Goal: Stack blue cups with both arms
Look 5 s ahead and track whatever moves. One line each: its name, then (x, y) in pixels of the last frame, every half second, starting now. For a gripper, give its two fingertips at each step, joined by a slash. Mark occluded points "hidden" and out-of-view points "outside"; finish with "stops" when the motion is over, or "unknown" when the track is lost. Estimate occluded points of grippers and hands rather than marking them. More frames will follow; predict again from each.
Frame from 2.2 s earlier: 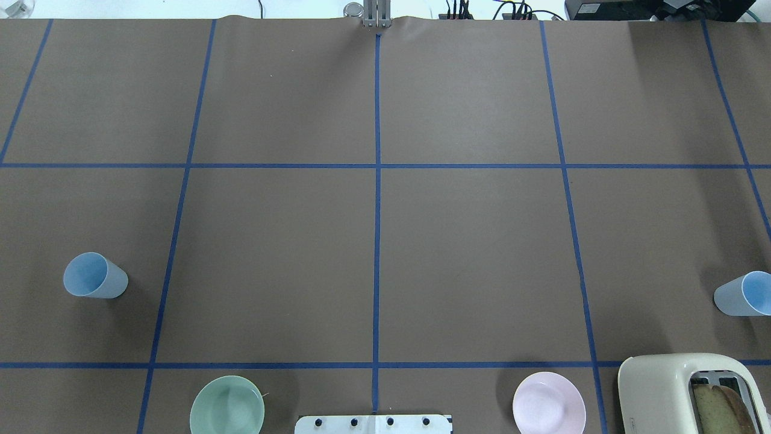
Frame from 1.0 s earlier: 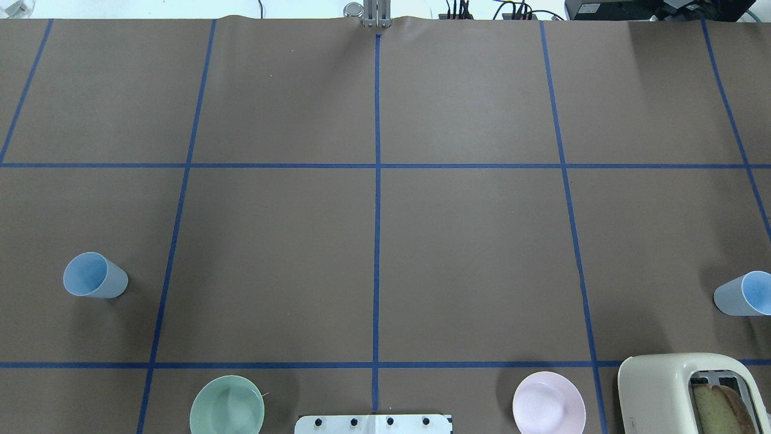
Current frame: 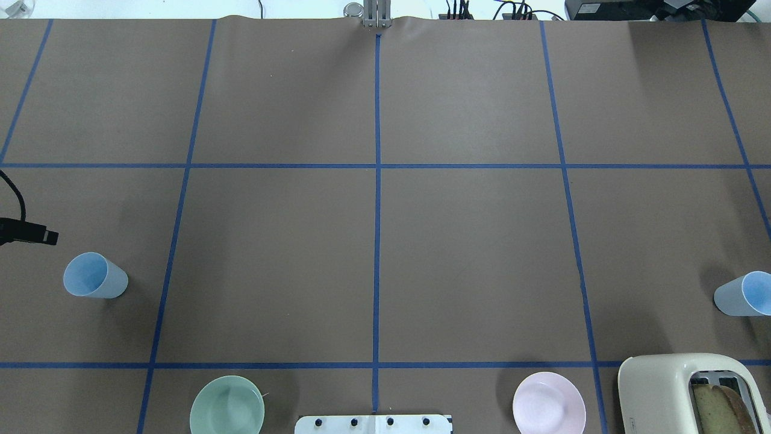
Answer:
light blue cup: (95, 276) (95, 276) (95, 276) (95, 276) (95, 276) (129, 259) (169, 240) (218, 234) (272, 233) (303, 233) (305, 233)
robot's left gripper: (7, 233)/(50, 237) (35, 249)/(78, 254) (47, 258)/(90, 265) (51, 264)/(91, 271) (62, 267)/(89, 272) (84, 269)/(85, 269) (133, 248)/(134, 248) (221, 223)/(223, 223) (275, 234)/(276, 234) (284, 234)/(285, 234) (285, 235)/(286, 234)
robot's right gripper: outside outside outside outside outside outside outside outside (767, 274)/outside (760, 287)/outside (760, 293)/outside

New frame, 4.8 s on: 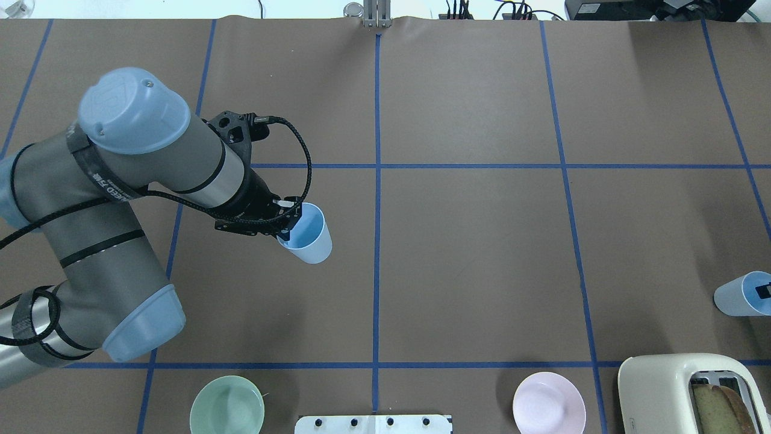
light blue cup: (305, 233) (307, 232) (320, 232) (353, 239) (364, 238) (370, 239) (372, 241) (373, 243) stops
light blue cup: (746, 294) (745, 293) (738, 280) (724, 220) (711, 186) (691, 144) (689, 133) (689, 132) (688, 130) (664, 108) (596, 98)
robot's left gripper: (285, 235)/(286, 234) (286, 234)/(287, 234) (301, 234)/(302, 234) (333, 239)/(335, 239) (348, 236)/(350, 236) (352, 238)/(354, 238) (354, 240)/(355, 240) (355, 243)/(357, 243) (346, 242)/(375, 239) (330, 225)/(377, 220) (244, 166)/(291, 162)
robot's right gripper: (760, 292)/outside (762, 291)/outside (757, 278)/(758, 278) (743, 220)/(744, 220) (722, 167)/(723, 167) (710, 138)/(711, 138) (710, 132)/(711, 132) (711, 131)/(712, 131) (710, 130)/(711, 131) (693, 102)/(694, 103) (618, 100)/(620, 100)

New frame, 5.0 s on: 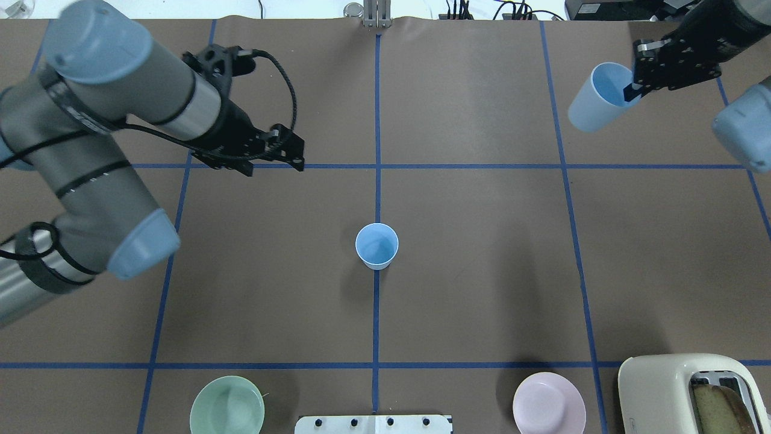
light blue cup: (604, 96) (522, 122) (443, 163) (420, 182) (397, 201) (375, 220) (377, 227) (374, 235) (371, 239) (374, 241) (377, 244)
robot's left gripper: (255, 171)/(302, 167) (101, 118)/(144, 120) outside/(32, 107) outside outside stops
robot's right gripper: (627, 98)/(628, 98) (535, 130)/(536, 131) (465, 168)/(467, 168) (403, 191)/(404, 191) (391, 209)/(392, 210) (395, 220)/(397, 220) (400, 228)/(401, 228) (396, 235)/(398, 235) (392, 240)/(394, 240) (392, 240)/(395, 241) (377, 237)/(406, 240)

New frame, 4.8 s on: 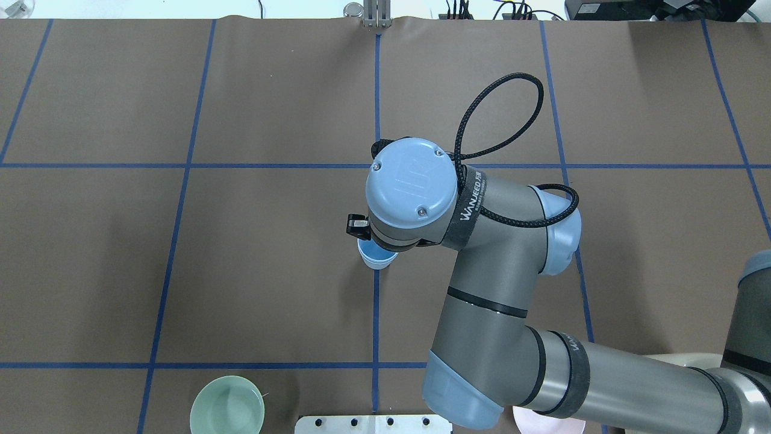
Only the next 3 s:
robot's right gripper: (386, 240)/(397, 241) (375, 209)/(429, 214) (477, 99)/(533, 101) (628, 63)/(681, 58) (766, 64)/outside outside outside

